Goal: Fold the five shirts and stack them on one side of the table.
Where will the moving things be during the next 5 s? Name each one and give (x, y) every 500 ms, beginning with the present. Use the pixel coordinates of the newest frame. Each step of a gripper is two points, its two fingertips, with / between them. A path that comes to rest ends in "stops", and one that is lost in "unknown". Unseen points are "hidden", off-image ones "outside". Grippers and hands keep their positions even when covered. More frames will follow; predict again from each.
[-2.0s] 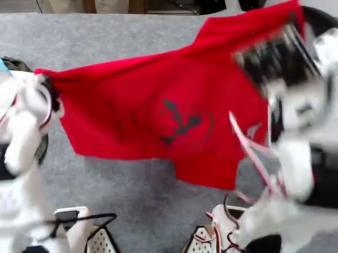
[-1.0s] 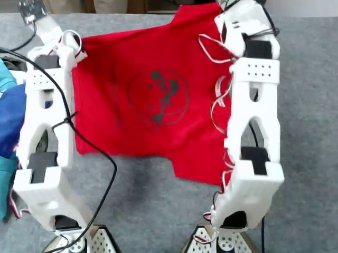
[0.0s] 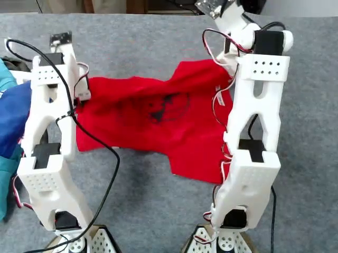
red t-shirt: (165, 118) (165, 126) (165, 128) (165, 129) (164, 130) (164, 130) (164, 131) (164, 132) (164, 132) (164, 131) (164, 129)
left gripper: (81, 107)/(84, 106) (83, 122)/(87, 122) (83, 129)/(87, 129) (82, 136)/(86, 135) (76, 139)/(79, 139) (79, 141)/(83, 141) (80, 145)/(88, 147) (66, 136)/(78, 135) (69, 122)/(82, 117) (87, 111)/(97, 106) (88, 104)/(95, 101)
right gripper: (232, 75)/(235, 73) (234, 91)/(238, 88) (229, 126)/(232, 123) (225, 157)/(227, 153) (223, 164)/(226, 161) (223, 167)/(225, 164) (224, 172)/(229, 166) (226, 147)/(235, 139) (221, 118)/(231, 112) (213, 104)/(223, 99) (218, 104)/(225, 100)

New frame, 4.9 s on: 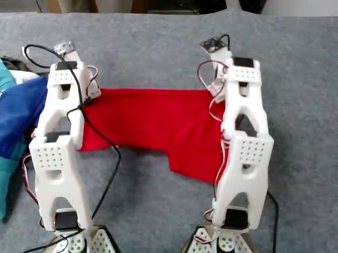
left gripper: (88, 105)/(95, 102) (88, 101)/(94, 98) (83, 96)/(90, 93) (82, 98)/(88, 95) (80, 96)/(88, 92) (73, 95)/(83, 92) (65, 108)/(77, 106) (64, 129)/(77, 125) (62, 139)/(74, 134) (60, 147)/(71, 141) (60, 147)/(71, 141)
right gripper: (218, 105)/(224, 101) (222, 98)/(228, 94) (227, 97)/(234, 92) (225, 111)/(232, 107) (224, 111)/(232, 106) (224, 119)/(233, 113) (219, 150)/(226, 142) (208, 176)/(212, 165) (203, 182)/(205, 170) (199, 186)/(200, 174) (196, 185)/(197, 173)

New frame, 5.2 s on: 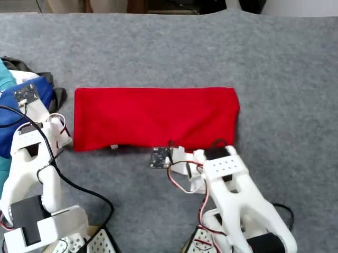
right gripper: (196, 183)/(197, 172) (195, 181)/(195, 176) (196, 175)/(196, 170) (202, 150)/(202, 146) (205, 132)/(205, 128) (205, 126)/(206, 120) (206, 132)/(207, 121) (202, 153)/(202, 142) (197, 175)/(196, 162) (194, 187)/(192, 174) (192, 185)/(191, 173)

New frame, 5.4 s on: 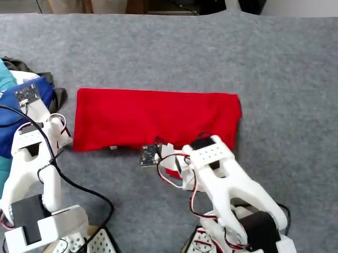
red t-shirt: (164, 131) (164, 131) (162, 129) (160, 125) (159, 124) (159, 123) stops
right gripper: (191, 183)/(190, 172) (189, 176)/(189, 171) (192, 160)/(192, 156) (196, 135)/(196, 131) (197, 127)/(197, 121) (199, 119)/(198, 111) (191, 132)/(190, 125) (181, 143)/(180, 137) (178, 131)/(178, 127) (192, 138)/(193, 134) (206, 144)/(208, 140)

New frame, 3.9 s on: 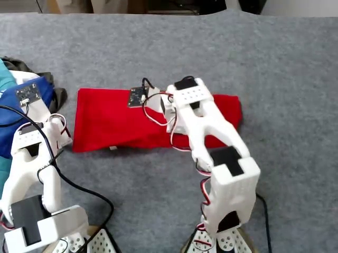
left gripper: (60, 147)/(71, 141) (60, 147)/(71, 141) (60, 147)/(71, 141) (60, 147)/(71, 141) (60, 147)/(71, 141) (60, 147)/(71, 141) (60, 147)/(71, 141) (65, 135)/(79, 130) (69, 123)/(82, 119) (70, 118)/(80, 116) (74, 120)/(79, 119)
right gripper: (175, 130)/(175, 126) (189, 137)/(190, 132) (203, 143)/(205, 139) (211, 141)/(213, 137) (203, 134)/(204, 129) (181, 133)/(181, 129) (170, 124)/(171, 119) (199, 118)/(204, 112) (223, 118)/(232, 113) (228, 118)/(237, 115) (228, 118)/(237, 115)

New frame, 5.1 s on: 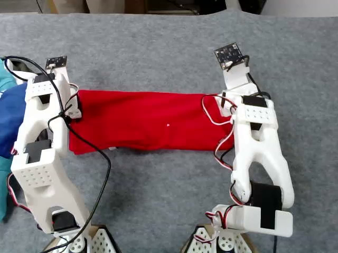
red t-shirt: (155, 122) (156, 122) (156, 122) (157, 122) (159, 122) (162, 122) (169, 122) (180, 121) (188, 120) (194, 120) (197, 121)
left gripper: (74, 121)/(79, 120) (77, 122)/(82, 121) (80, 123)/(84, 122) (92, 118)/(96, 118) (105, 113)/(110, 112) (129, 108)/(133, 108) (162, 107)/(167, 108) (185, 109)/(189, 110) (202, 111)/(206, 112) (219, 114)/(223, 114) (226, 118)/(231, 119)
right gripper: (228, 118)/(237, 115) (228, 118)/(237, 115) (228, 118)/(237, 115) (240, 118)/(249, 115) (257, 117)/(266, 116) (268, 118)/(277, 117) (270, 119)/(279, 119) (270, 120)/(279, 119) (269, 120)/(278, 120) (274, 119)/(283, 119) (282, 118)/(291, 119)

